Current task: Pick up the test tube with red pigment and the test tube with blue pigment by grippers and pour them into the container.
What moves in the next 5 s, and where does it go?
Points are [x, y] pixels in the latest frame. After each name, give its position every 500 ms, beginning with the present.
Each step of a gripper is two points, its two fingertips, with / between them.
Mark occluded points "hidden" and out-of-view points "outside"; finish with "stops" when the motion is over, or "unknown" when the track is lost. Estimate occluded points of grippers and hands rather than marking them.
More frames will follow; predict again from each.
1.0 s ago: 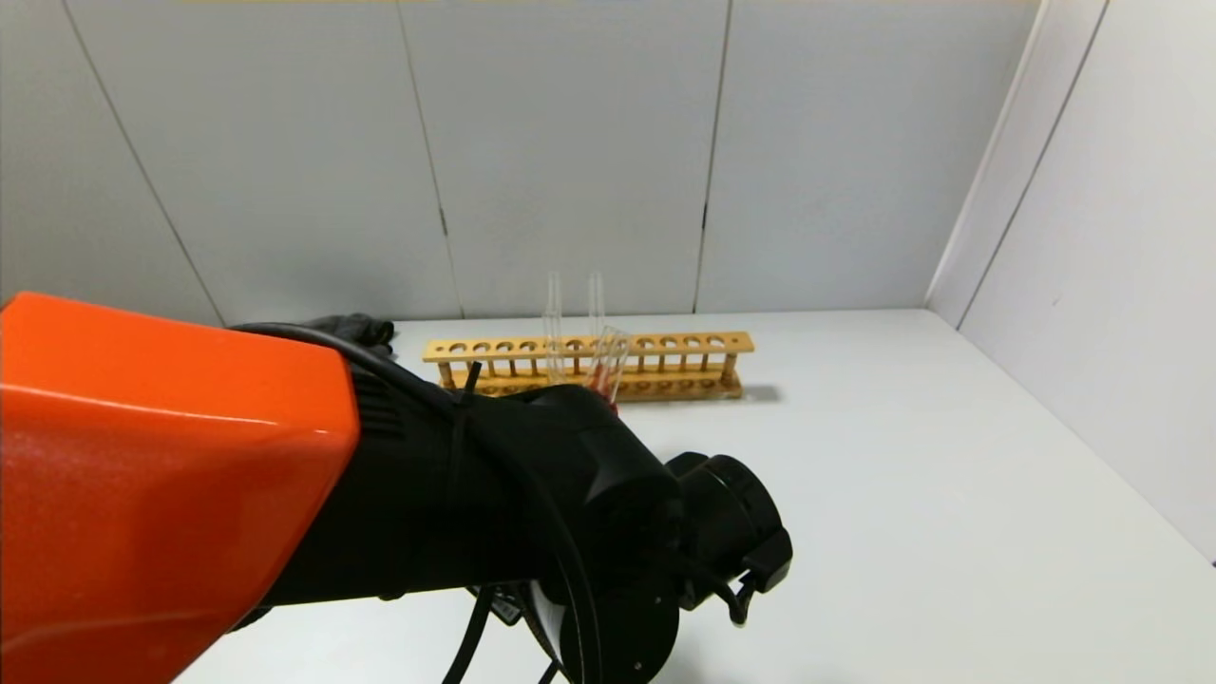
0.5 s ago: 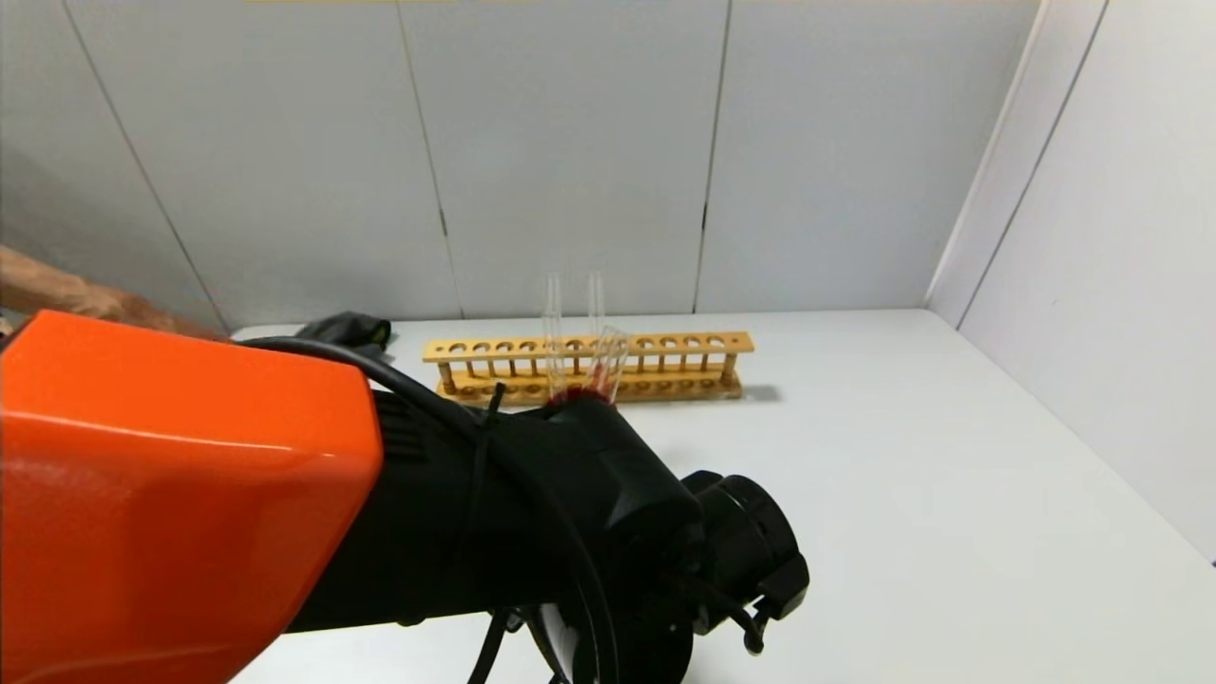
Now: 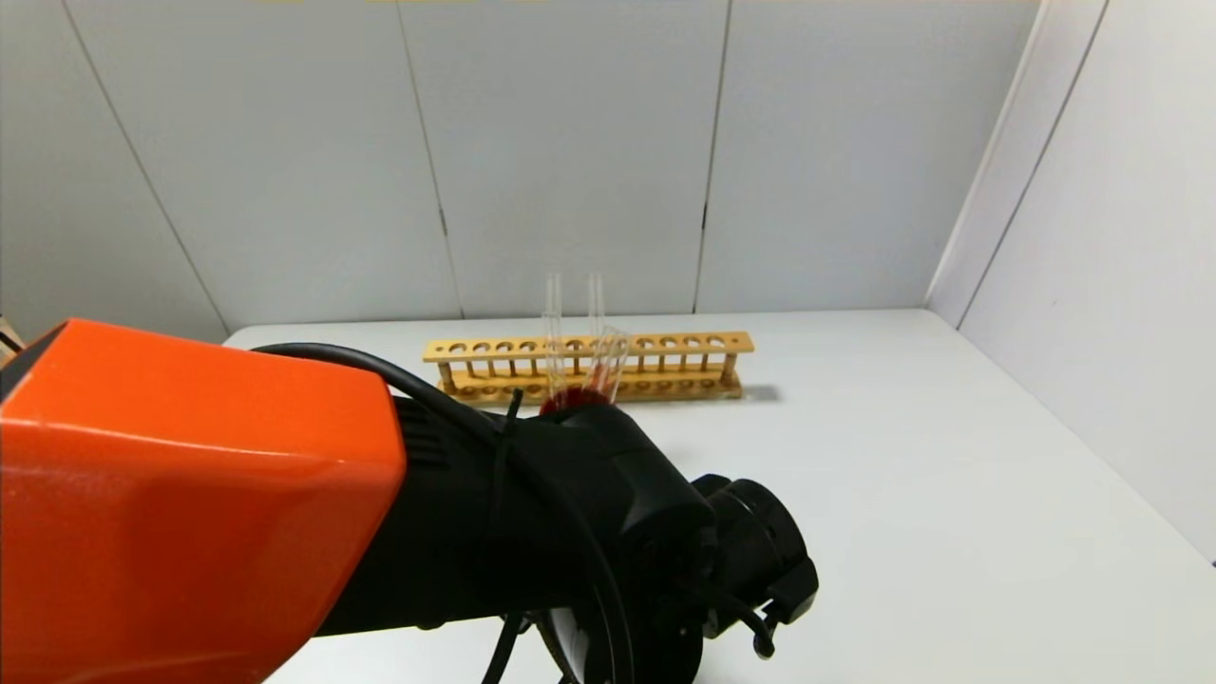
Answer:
clear glass test tube: hidden hidden hidden hidden [504, 452] [511, 414] [533, 384] [558, 339] [559, 342] [558, 371] [553, 397]
robot's left gripper: [536, 497]/[522, 512] [530, 493]/[518, 509] [515, 488]/[508, 509] [513, 466]/[519, 486] [500, 438]/[513, 453] [515, 394]/[531, 404] [533, 357]/[549, 364] [561, 290]/[575, 295] [560, 304]/[573, 308] [562, 336]/[574, 340] [555, 355]/[568, 359]

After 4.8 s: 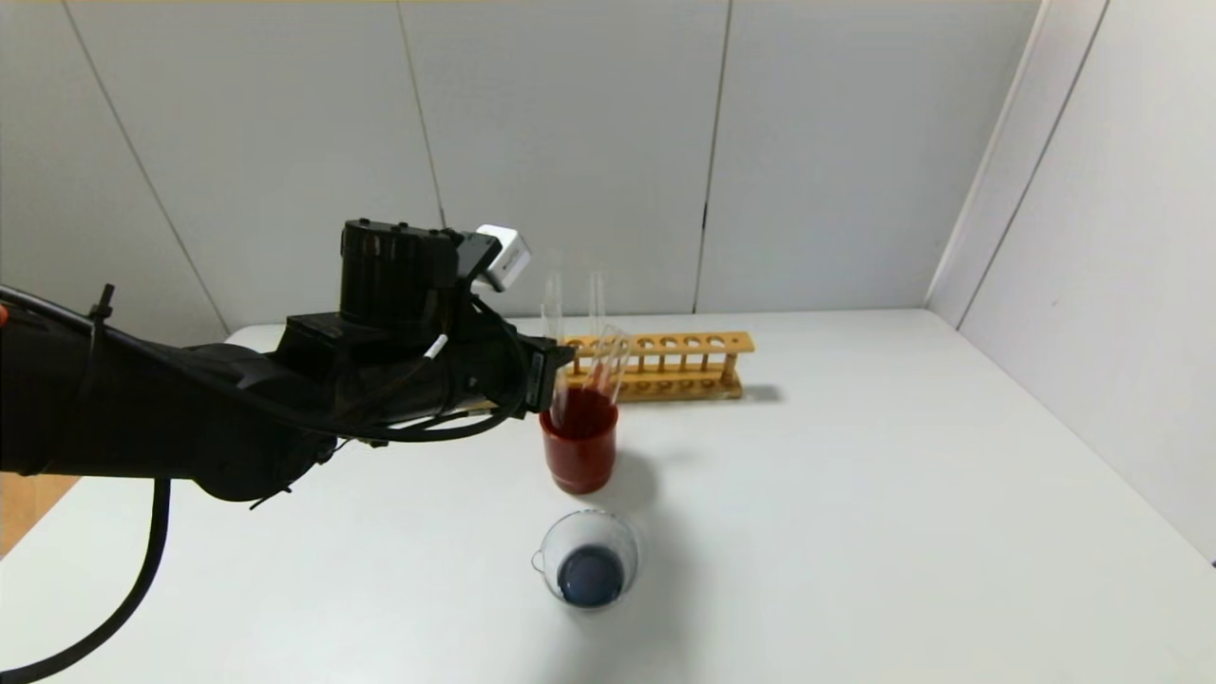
clear glass test tube: [555, 386] [551, 414] stops
robot's left gripper: [557, 348]/[570, 353] [550, 359]/[578, 370] [529, 330]/[603, 357] [410, 232]/[503, 248] [187, 268]/[305, 274] outside/[108, 394] outside outside outside outside outside

